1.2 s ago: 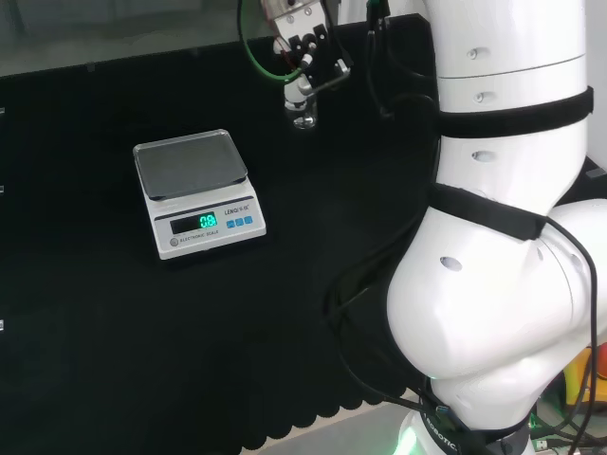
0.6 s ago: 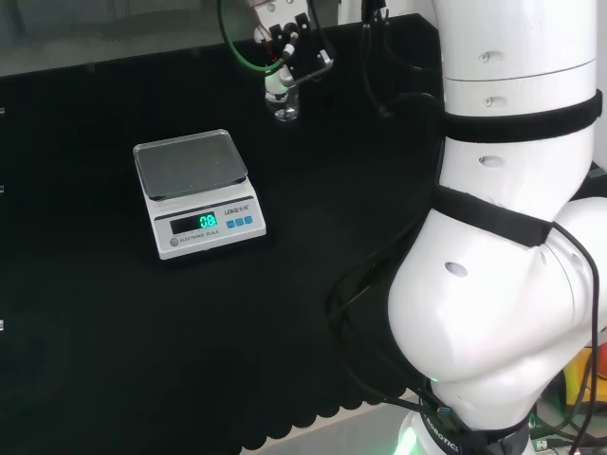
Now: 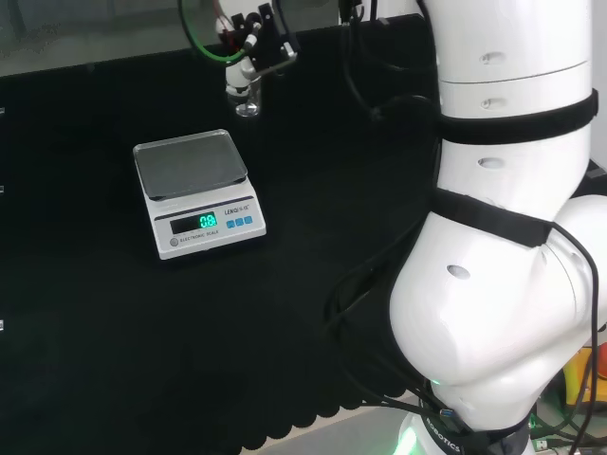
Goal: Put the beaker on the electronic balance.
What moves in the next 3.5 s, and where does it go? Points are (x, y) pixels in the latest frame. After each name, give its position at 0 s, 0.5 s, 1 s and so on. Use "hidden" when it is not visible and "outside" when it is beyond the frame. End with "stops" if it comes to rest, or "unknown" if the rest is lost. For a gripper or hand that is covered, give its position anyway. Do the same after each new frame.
clear glass beaker: (245, 91) (211, 104) (191, 124) (180, 141) (181, 154) stops
robot's hand: (241, 87) (206, 101) (183, 119) (173, 139) (174, 150) (169, 145) (160, 129) (165, 99)

